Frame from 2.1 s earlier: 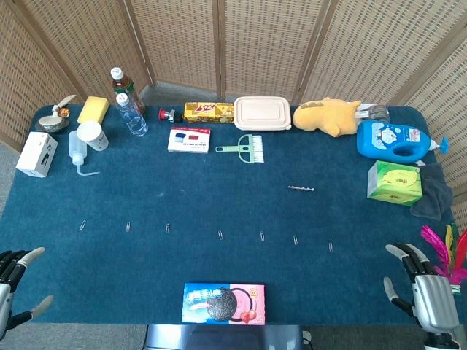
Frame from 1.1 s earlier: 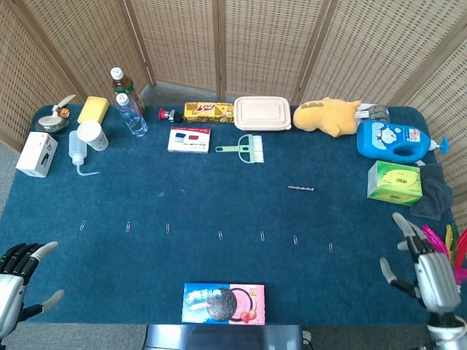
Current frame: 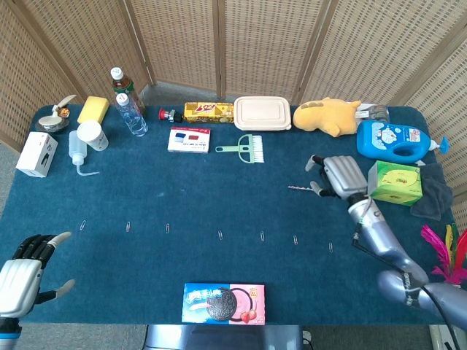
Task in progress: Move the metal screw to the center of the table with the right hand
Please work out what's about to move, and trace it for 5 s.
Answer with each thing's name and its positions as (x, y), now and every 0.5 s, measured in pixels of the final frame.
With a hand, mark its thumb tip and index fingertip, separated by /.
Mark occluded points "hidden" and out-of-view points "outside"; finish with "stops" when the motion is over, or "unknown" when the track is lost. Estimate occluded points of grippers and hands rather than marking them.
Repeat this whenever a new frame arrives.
metal screw: (301, 188) (301, 188) (301, 188) (301, 188) (301, 188) (300, 189) (300, 191) (299, 191) (299, 192) (298, 191) (286, 192)
left robot hand: (74, 281)/(70, 234) (76, 279)/(73, 231) (78, 279)/(75, 230) (79, 278)/(76, 230) (78, 277)/(74, 228) (76, 277)/(71, 228) (75, 277)/(69, 227) (73, 277)/(66, 227) stops
right robot hand: (312, 183)/(306, 169) (303, 184)/(301, 177) (300, 186)/(298, 179) (295, 189)/(294, 182) (296, 189)/(295, 184) (296, 191)/(295, 186) (294, 194)/(292, 188) (293, 194)/(291, 189) (293, 194)/(291, 190) (291, 194)/(291, 189) (283, 195)/(283, 190)

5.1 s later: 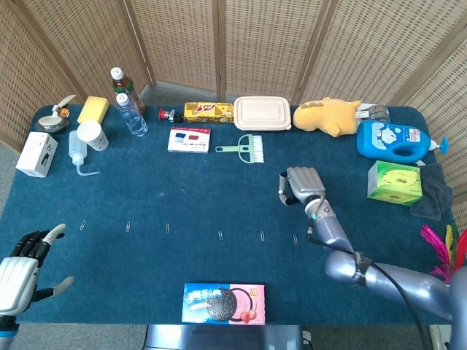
metal screw: (283, 192) (274, 222) (266, 236) (264, 236) (271, 232) (294, 227) (319, 238) (330, 245) (330, 244) (308, 222) (284, 202)
paper clip: (262, 236) (262, 236) (262, 236) (263, 235) (269, 232) (291, 227) (315, 238) (327, 245) (327, 244) (306, 222) (282, 202)
paper clip: hidden hidden (331, 247) (331, 247) (331, 247) hidden hidden (331, 247) (328, 245) (306, 223) (282, 203)
left robot hand: (73, 278)/(64, 225) (76, 276)/(68, 224) (75, 277)/(66, 224) (74, 276)/(65, 224) (75, 275)/(67, 223) (78, 274)/(70, 222) (81, 275)/(74, 222) (80, 275)/(73, 222) (79, 276)/(72, 222) (76, 277)/(69, 224) (67, 280)/(57, 227)
right robot hand: (281, 195)/(281, 190) (275, 226)/(273, 221) (268, 241)/(267, 236) (266, 241)/(265, 236) (273, 237)/(271, 232) (297, 232)/(295, 227) (322, 242)/(322, 238) (333, 248)/(333, 243) (333, 248)/(334, 244) (309, 225)/(310, 221) (284, 205)/(285, 201)

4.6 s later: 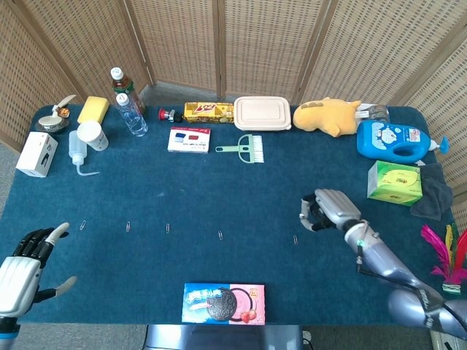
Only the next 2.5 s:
metal screw: (303, 217) (279, 198) (273, 200) (270, 211) (267, 219) (267, 219)
paper clip: (301, 217) (277, 198) (271, 201) (273, 206) (275, 210) (275, 210)
paper clip: (301, 217) (277, 199) (271, 201) (273, 206) (275, 210) (275, 210)
left robot hand: (76, 278)/(68, 225) (65, 281)/(54, 227) (63, 281)/(53, 227) (57, 280)/(48, 229) (52, 280)/(43, 231) (50, 287)/(42, 238)
right robot hand: (303, 219)/(304, 215) (279, 201)/(281, 197) (282, 190)/(277, 176) (310, 198)/(306, 176) (338, 213)/(335, 185) (360, 251)/(358, 223)

